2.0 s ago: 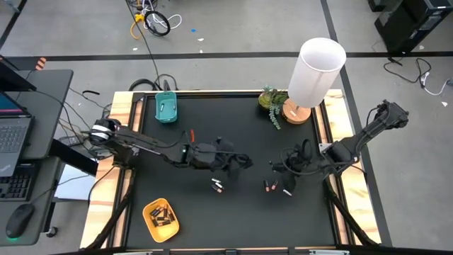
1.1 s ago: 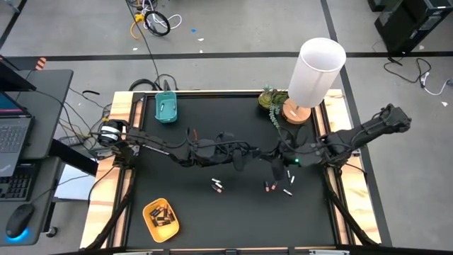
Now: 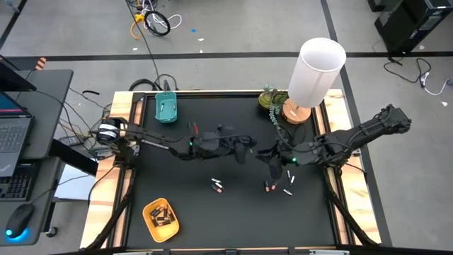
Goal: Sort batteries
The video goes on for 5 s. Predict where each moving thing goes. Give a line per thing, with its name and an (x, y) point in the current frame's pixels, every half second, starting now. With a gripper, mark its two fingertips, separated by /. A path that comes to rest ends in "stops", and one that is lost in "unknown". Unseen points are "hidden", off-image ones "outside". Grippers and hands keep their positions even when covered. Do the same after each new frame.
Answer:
slim black and silver battery: (255, 144) hidden hidden hidden hidden hidden (162, 107) hidden hidden hidden hidden
left gripper: (256, 145)/(256, 142) (224, 129)/(223, 126) (191, 114)/(189, 111) (172, 105)/(168, 102) (171, 104)/(167, 100) (170, 104)/(165, 99) (176, 108)/(171, 103) (190, 120)/(189, 115) (199, 128)/(199, 123) (200, 131)/(200, 125) (200, 133)/(200, 127)
right gripper: (257, 152)/(256, 157) (264, 147)/(263, 152) (271, 142)/(270, 147) (274, 139)/(273, 144) (270, 138)/(269, 144) (266, 138)/(266, 143) (268, 147)/(268, 153) (281, 172)/(279, 177) (288, 187)/(286, 192) (289, 188)/(286, 194) (290, 190)/(287, 196)

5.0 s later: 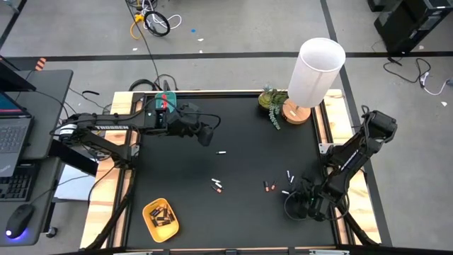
slim black and silver battery: (287, 193) (287, 190) (281, 183) (270, 172) (258, 155) (253, 148) (251, 145) hidden hidden hidden hidden
left gripper: (200, 133)/(200, 127) (200, 133)/(200, 127) (215, 137)/(215, 132) (238, 143)/(239, 138) (255, 145)/(255, 139) (254, 145)/(254, 141) (249, 142)/(249, 139) (221, 128)/(221, 125) (184, 112)/(183, 109) (171, 108)/(169, 105) (172, 106)/(169, 102)
right gripper: (290, 190)/(287, 196) (289, 188)/(287, 192) (282, 182)/(281, 185) (271, 171)/(270, 174) (259, 155)/(259, 158) (254, 149)/(254, 151) (254, 144)/(253, 147) (258, 147)/(258, 151) (258, 152)/(258, 156) (258, 146)/(258, 150) (258, 145)/(258, 149)

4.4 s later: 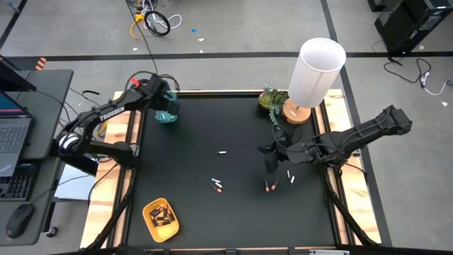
left gripper: (171, 108)/(168, 106) (172, 106)/(169, 103) (173, 104)/(169, 100) (174, 101)/(169, 97) (194, 110)/(192, 106) (205, 137)/(205, 132) (212, 188)/(215, 182) (214, 191)/(218, 186) (215, 191)/(218, 186) (215, 191)/(218, 186) (206, 197)/(209, 193)
right gripper: (258, 147)/(258, 150) (258, 145)/(258, 149) (259, 144)/(259, 148) (259, 142)/(260, 147) (277, 164)/(279, 168) (282, 174)/(285, 178) (277, 178)/(281, 181) (275, 178)/(278, 181) stops

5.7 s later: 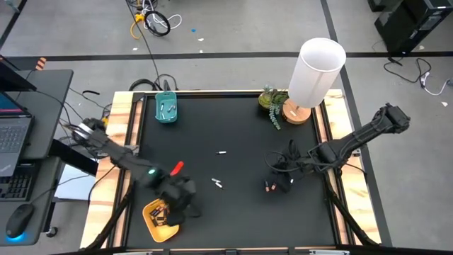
left gripper: (185, 212)/(189, 210) (162, 227)/(166, 225) (163, 228)/(167, 225) (182, 209)/(185, 205) (200, 190)/(203, 185) (214, 157)/(214, 151) (219, 155)/(219, 149) (221, 155)/(222, 149) (222, 154)/(223, 151) (212, 136)/(212, 133) (196, 110)/(195, 107)
right gripper: (271, 175)/(273, 179) (266, 160)/(266, 165) (265, 161)/(265, 165) (263, 164)/(263, 168) (260, 167)/(261, 171) (261, 171)/(262, 175) (262, 173)/(263, 177) (262, 173)/(263, 177) (261, 172)/(262, 177) (260, 169)/(261, 173) (259, 164)/(260, 169)

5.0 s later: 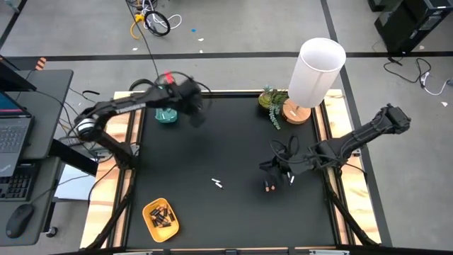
left gripper: (196, 110)/(195, 107) (182, 109)/(180, 107) (168, 109)/(166, 106) (168, 111)/(165, 108) (171, 106)/(167, 101) (183, 109)/(180, 105) (200, 122)/(199, 117) (217, 135)/(217, 130) (219, 142)/(219, 137) (220, 146)/(221, 141) (220, 147)/(221, 142)
right gripper: (259, 164)/(260, 169) (257, 157)/(257, 162) (255, 150)/(255, 154) (254, 151)/(254, 156) (256, 154)/(256, 158) (259, 161)/(260, 167) (262, 170)/(263, 179) (265, 180)/(267, 191) (264, 179)/(268, 190) stops

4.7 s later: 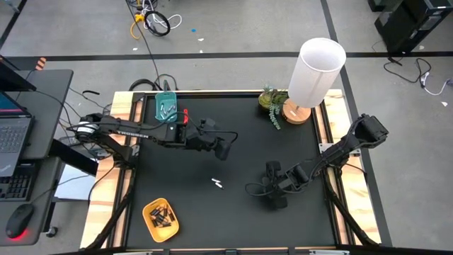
black and copper battery: hidden hidden hidden hidden hidden (261, 159) (256, 152) (253, 149) hidden hidden hidden
left gripper: (220, 147)/(221, 142) (220, 147)/(221, 142) (220, 147)/(221, 142) (221, 148)/(221, 142) (226, 150)/(226, 144) (241, 153)/(242, 148) (248, 152)/(248, 146) (256, 151)/(256, 146) (244, 156)/(245, 152) (219, 165)/(221, 162) (193, 187)/(196, 183)
right gripper: (263, 181)/(270, 189) (264, 183)/(270, 187) (265, 185)/(270, 186) (265, 183)/(269, 184) (263, 172)/(267, 177) (260, 152)/(260, 166) (255, 145)/(254, 159) (253, 142)/(252, 156) (256, 143)/(255, 158) (262, 146)/(261, 160) (266, 147)/(265, 161)

